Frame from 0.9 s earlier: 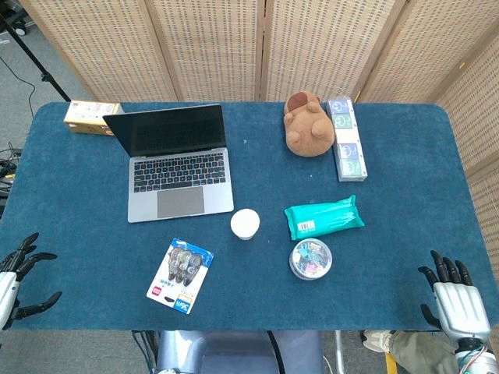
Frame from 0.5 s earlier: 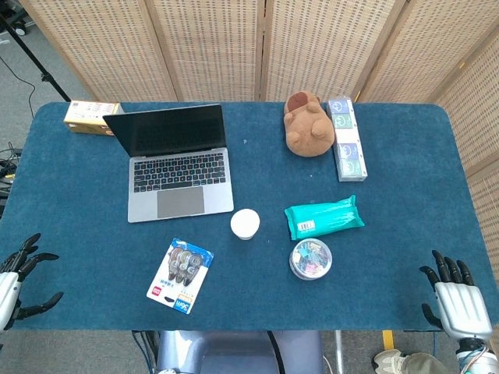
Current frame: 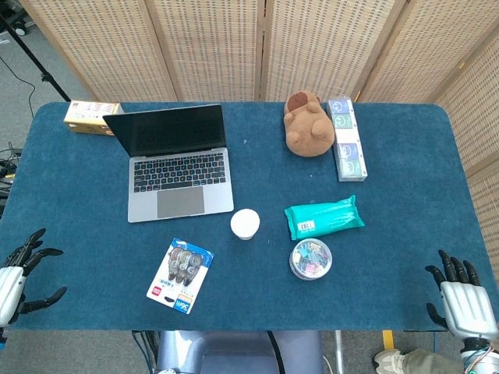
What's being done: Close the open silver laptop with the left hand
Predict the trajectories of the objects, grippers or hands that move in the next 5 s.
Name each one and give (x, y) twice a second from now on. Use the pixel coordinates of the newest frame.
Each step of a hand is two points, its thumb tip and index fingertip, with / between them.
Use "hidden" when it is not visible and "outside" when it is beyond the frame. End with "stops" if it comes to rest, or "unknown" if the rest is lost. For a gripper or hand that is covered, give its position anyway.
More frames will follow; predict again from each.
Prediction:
silver laptop: (174, 162) (174, 162) (174, 162) (174, 162) (174, 162) (174, 162) (174, 162) (174, 164) (175, 169) (176, 178) (177, 184)
left robot hand: (66, 288)/(63, 252) (95, 241)/(98, 206) (120, 201)/(129, 166) (119, 168)/(126, 128) (125, 153)/(133, 110) (140, 145)/(149, 99) (149, 150)/(159, 106) (157, 157)/(168, 112) (161, 172)/(172, 126) (161, 188)/(173, 143) (163, 205)/(176, 161)
right robot hand: (428, 303)/(426, 268) (428, 303)/(425, 268) (429, 303)/(426, 269) (431, 306)/(430, 271) (434, 306)/(432, 271) (438, 304)/(437, 270) (441, 303)/(440, 269) (438, 304)/(437, 270) (435, 305)/(433, 271) (433, 307)/(431, 272) (431, 309)/(429, 274)

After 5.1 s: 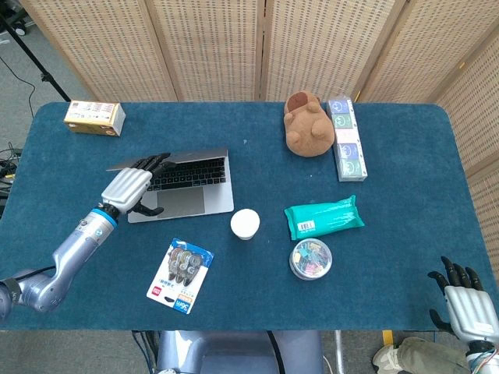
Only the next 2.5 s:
left robot hand: (164, 209)/(176, 164) (171, 227)/(184, 190) (171, 239)/(182, 197) (169, 246)/(179, 206) (152, 225)/(162, 179) (79, 255)/(73, 207)

